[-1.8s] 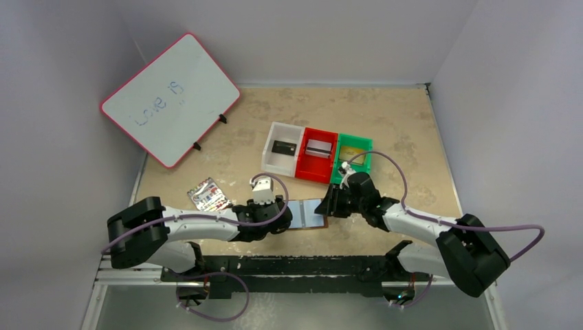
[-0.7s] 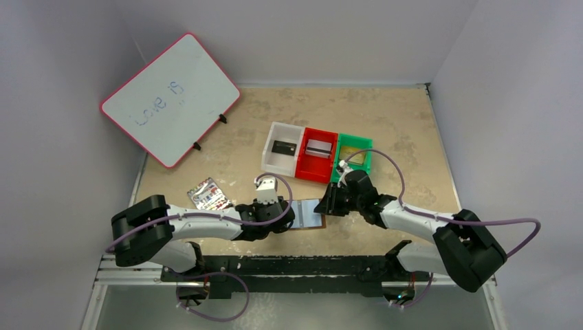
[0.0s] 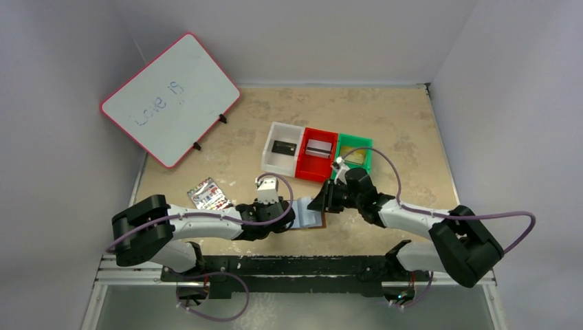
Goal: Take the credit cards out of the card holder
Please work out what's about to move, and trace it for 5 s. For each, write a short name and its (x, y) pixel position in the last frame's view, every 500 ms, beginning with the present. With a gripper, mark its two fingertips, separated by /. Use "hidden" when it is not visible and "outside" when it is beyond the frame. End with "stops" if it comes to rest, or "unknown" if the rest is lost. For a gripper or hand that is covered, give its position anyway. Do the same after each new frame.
robot's left gripper: (275, 218)/(283, 218) (273, 213)/(281, 211) (266, 211)/(276, 208) (271, 213)/(285, 210) (274, 218)/(284, 217) (272, 218)/(281, 217) (273, 217)/(281, 216) (267, 213)/(276, 211) (265, 213)/(277, 210) (273, 215)/(282, 213) (277, 216)/(283, 215)
robot's right gripper: (307, 206)/(311, 207) (292, 210)/(297, 210) (297, 200)/(305, 199) (311, 212)/(319, 213) (307, 212)/(313, 212) (300, 207)/(306, 208) (294, 208)/(299, 208) (283, 207)/(290, 205) (292, 201)/(298, 201) (295, 206)/(298, 206) (297, 209)/(299, 209)

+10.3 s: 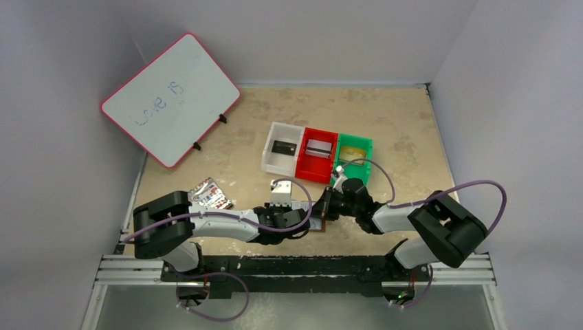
silver credit card: hidden hidden (292, 214) (292, 214) (292, 214) (293, 214) (295, 214) (298, 214) (301, 215) (305, 216) (306, 216)
robot's left gripper: (284, 216)/(284, 216) (283, 215)/(286, 215) (272, 204)/(289, 201) (257, 201)/(278, 194) (263, 205)/(281, 201) (275, 215)/(292, 213) (276, 216)/(290, 214) (282, 214)/(288, 213) (282, 214)/(286, 213) (275, 215)/(285, 213) (287, 208)/(296, 208)
robot's right gripper: (305, 213)/(305, 213) (302, 208)/(308, 210) (307, 202)/(317, 204) (315, 201)/(323, 204) (303, 202)/(309, 206) (301, 203)/(306, 206) (302, 209)/(307, 212) (303, 213)/(305, 214) (307, 213)/(307, 213) stops

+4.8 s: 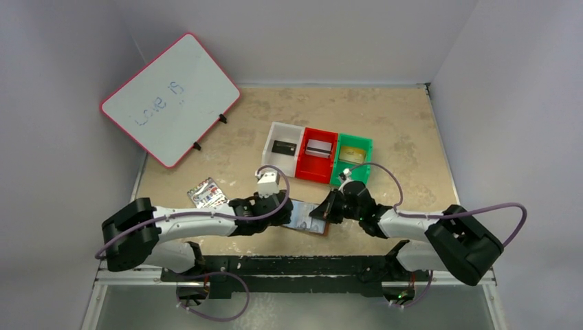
silver credit card: (305, 216) (306, 216) (307, 216) (308, 217) (312, 215) (316, 211) (321, 197) (325, 172) (326, 150) hidden hidden
robot's left gripper: (277, 213)/(289, 212) (295, 212)/(300, 212) (298, 214)/(299, 214) (301, 214)/(301, 214) (300, 213)/(300, 213) (291, 214)/(295, 213) (284, 204)/(291, 203) (261, 198)/(281, 192) (247, 200)/(268, 194) (237, 203)/(258, 195) (233, 203)/(254, 195)
robot's right gripper: (309, 213)/(309, 213) (309, 214)/(309, 214) (310, 213)/(310, 213) (309, 214)/(310, 215) (313, 212)/(313, 212) (319, 209)/(319, 209) (322, 200)/(322, 200) (331, 168)/(331, 168) (326, 149)/(326, 149) (317, 143)/(317, 143) (318, 143)/(318, 143)

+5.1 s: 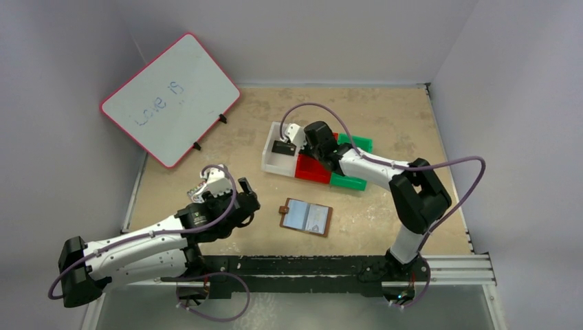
robot's right gripper: (318, 144)/(318, 144) (319, 142)/(319, 142) (317, 144)/(318, 142) (314, 146)/(316, 140) (310, 145)/(314, 141) (304, 155)/(304, 155) (313, 161)/(313, 161) (317, 154)/(317, 154) (318, 152)/(318, 152) (315, 149)/(315, 149) (314, 154)/(314, 154)

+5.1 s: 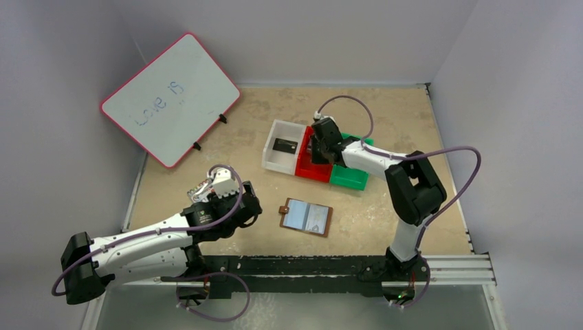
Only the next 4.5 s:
joined white, red and green bins: (317, 154) (317, 159) (319, 165) stops
robot's left gripper: (237, 207)/(257, 200) (237, 207)/(257, 200) (239, 207)/(258, 200) (246, 211)/(266, 205) (263, 216)/(281, 212) (275, 218)/(289, 215) (289, 222)/(290, 222) (292, 230)/(292, 230) (273, 222)/(284, 221) (274, 213)/(285, 211)
robot's right gripper: (312, 157)/(312, 157) (305, 168)/(305, 168) (311, 177)/(311, 177) (318, 167)/(325, 166) (327, 205)/(336, 208) (325, 214)/(332, 217) (324, 208)/(329, 209) (327, 211)/(333, 213) (327, 203)/(337, 206) (324, 201)/(334, 203)

